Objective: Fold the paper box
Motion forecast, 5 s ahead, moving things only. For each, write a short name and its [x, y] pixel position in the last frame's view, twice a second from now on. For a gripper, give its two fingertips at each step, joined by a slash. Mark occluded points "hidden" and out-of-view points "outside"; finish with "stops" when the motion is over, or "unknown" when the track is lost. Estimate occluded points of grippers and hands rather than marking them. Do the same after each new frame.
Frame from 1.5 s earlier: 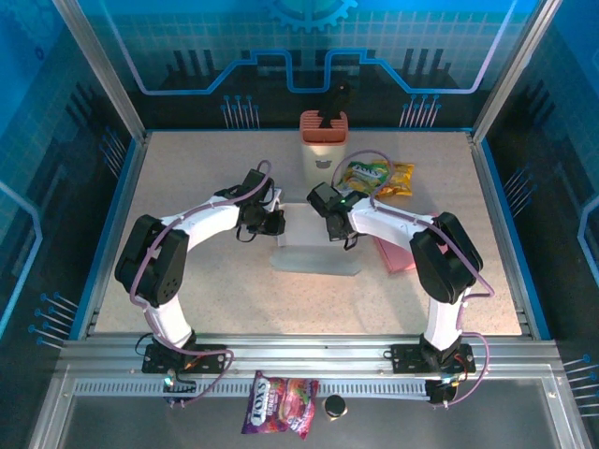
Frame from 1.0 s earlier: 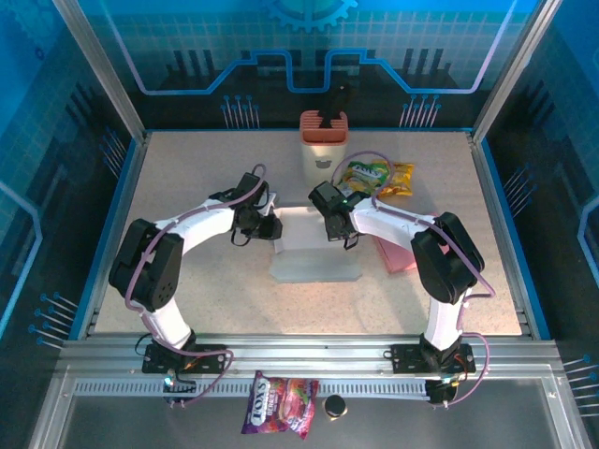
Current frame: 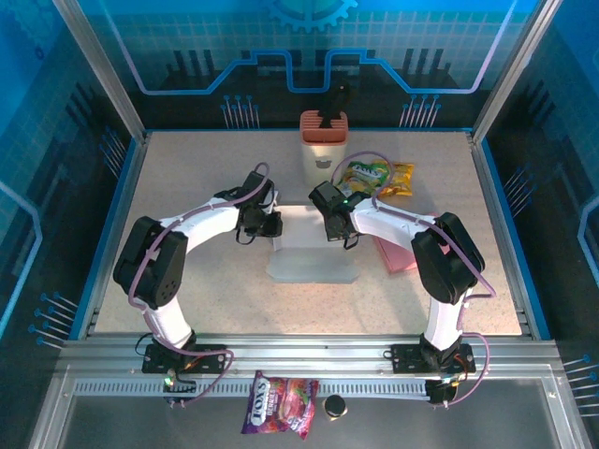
white paper box: [311, 245] [310, 245] [309, 245] [309, 245] [308, 244] [308, 243] [308, 242] [308, 241] [313, 229] [322, 233] [322, 240]
robot's left gripper: [275, 231]/[278, 232] [275, 234]/[275, 234] [268, 232]/[275, 232] [273, 230]/[273, 230] [267, 229]/[276, 228] [269, 221]/[279, 221] [270, 226]/[271, 226] [262, 226]/[277, 226] [255, 206]/[272, 203] [233, 201]/[250, 197] [238, 237]/[253, 233]
robot's right gripper: [347, 229]/[347, 229] [346, 229]/[347, 229] [345, 230]/[345, 230] [344, 230]/[345, 229] [344, 229]/[344, 229] [343, 229]/[344, 229] [342, 229]/[343, 229] [343, 229]/[343, 228] [350, 230]/[350, 230] [357, 257]/[358, 257] [350, 278]/[351, 278]

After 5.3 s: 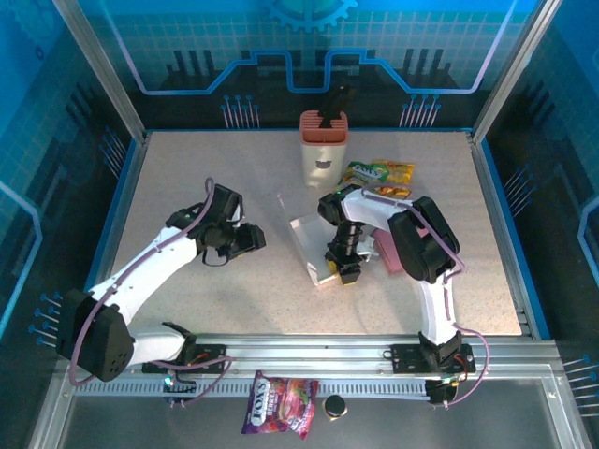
white paper box: [317, 243] [317, 243] [317, 243] [316, 244] [315, 249] [312, 246] [307, 236] [303, 227] stops
robot's left gripper: [248, 250]/[262, 245] [265, 248]/[278, 243] [269, 239]/[280, 234] [258, 239]/[270, 235] [238, 247]/[252, 243] [231, 262]/[244, 260] [234, 267]/[249, 265] [236, 249]/[255, 248] [241, 224]/[259, 224] [247, 216]/[263, 217] [254, 214]/[264, 215]
robot's right gripper: [337, 276]/[344, 285] [331, 239]/[346, 250] [284, 218]/[300, 217] [279, 226]/[289, 225] [299, 212]/[299, 212] [318, 204]/[318, 204] [312, 183]/[316, 197] [363, 170]/[375, 174] [348, 200]/[359, 197] [332, 202]/[341, 197] [331, 194]/[340, 188]

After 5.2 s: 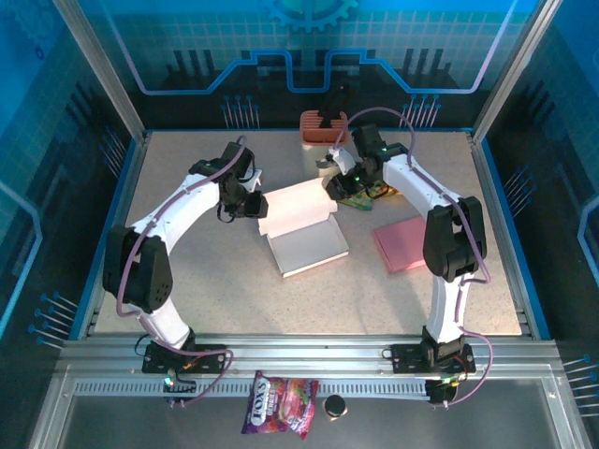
white paper box: [302, 225] [302, 222] [299, 222] [299, 216] [296, 217] [295, 223] [296, 223] [302, 227] [304, 231] [306, 237] [306, 243]
robot's left gripper: [256, 215]/[263, 215] [259, 210]/[265, 211] [258, 209]/[258, 209] [261, 200]/[262, 200] [264, 197]/[264, 197] [263, 207]/[264, 207] [265, 215]/[265, 215] [269, 220]/[269, 220] [268, 222]/[269, 222] [268, 226]/[269, 226] [272, 229]/[273, 229]
robot's right gripper: [329, 194]/[335, 190] [330, 191]/[330, 191] [330, 192]/[330, 192] [329, 190]/[330, 190] [329, 196]/[330, 196] [328, 208]/[329, 208] [324, 217]/[332, 216] [323, 229]/[345, 233] [336, 213]/[349, 231] [321, 200]/[328, 218] [323, 216]/[323, 217]

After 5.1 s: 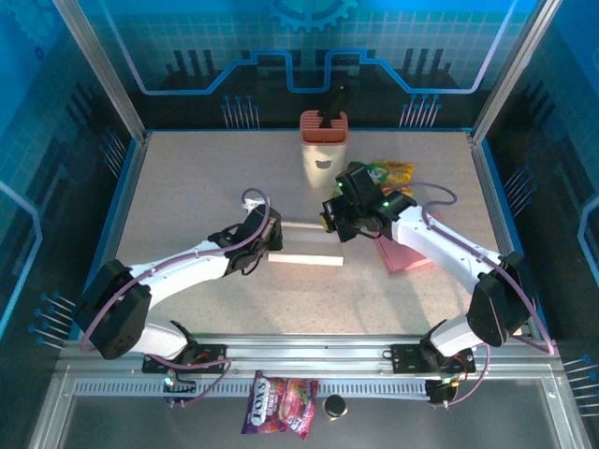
robot's left gripper: [272, 230]/[272, 230] [274, 234]/[275, 234] [277, 239]/[277, 239] [276, 241]/[277, 241] [276, 241]/[277, 241] [265, 252]/[277, 250] [263, 250]/[276, 243] [279, 251]/[286, 247] [280, 250]/[285, 247] [278, 252]/[284, 250] [276, 254]/[284, 251]
robot's right gripper: [324, 221]/[324, 222] [326, 229]/[326, 230] [328, 218]/[333, 234] [324, 223]/[328, 241] [324, 235]/[324, 236] [327, 247]/[328, 248] [328, 251]/[328, 251] [328, 253]/[328, 253] [344, 229]/[353, 247] [353, 228]/[367, 237] [341, 241]/[356, 247]

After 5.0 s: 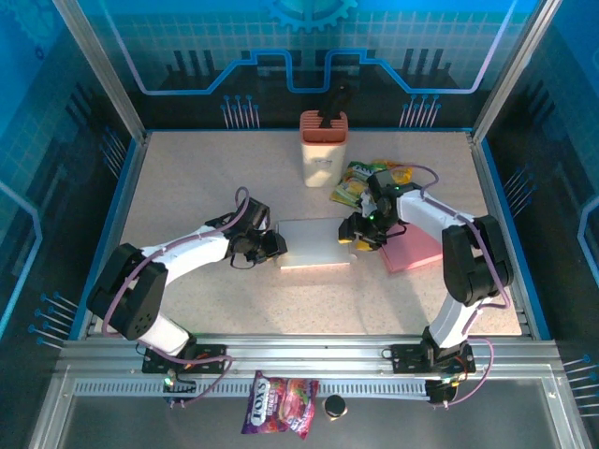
white paper box: [314, 243] [315, 243] [315, 244] [314, 245] [314, 241] [311, 237] [308, 235] [306, 232] [313, 236] [318, 248] [320, 256]
robot's left gripper: [276, 254]/[284, 251] [273, 252]/[286, 247] [269, 250]/[283, 245] [271, 251]/[281, 247] [278, 248]/[280, 248] [276, 245]/[276, 244] [274, 245]/[275, 245] [273, 245]/[273, 245] [272, 222]/[292, 230] [288, 245]/[299, 273] [292, 248]/[298, 272]
robot's right gripper: [341, 241]/[356, 247] [343, 247]/[353, 251] [345, 250]/[352, 252] [345, 251]/[351, 253] [342, 243]/[355, 249] [335, 238]/[347, 245] [337, 224]/[350, 231] [323, 225]/[331, 231] [329, 228]/[333, 236] [337, 240]/[340, 250] [338, 252]/[342, 263]

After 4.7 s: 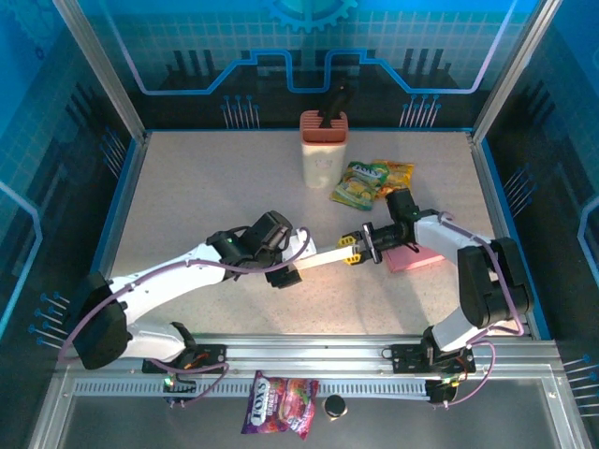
robot's left gripper: [288, 245]/[297, 274] [297, 250]/[301, 268] [302, 253]/[305, 265] [302, 253]/[304, 263] [301, 253]/[304, 262] [301, 253]/[303, 262] [302, 253]/[303, 261] [302, 254]/[304, 260] [303, 254]/[304, 260] [302, 255]/[304, 260] [297, 245]/[303, 261]
robot's right gripper: [338, 248]/[341, 258] [338, 253]/[342, 266] [347, 230]/[354, 252] [362, 221]/[372, 223] [357, 241]/[368, 235] [356, 238]/[362, 234] stops

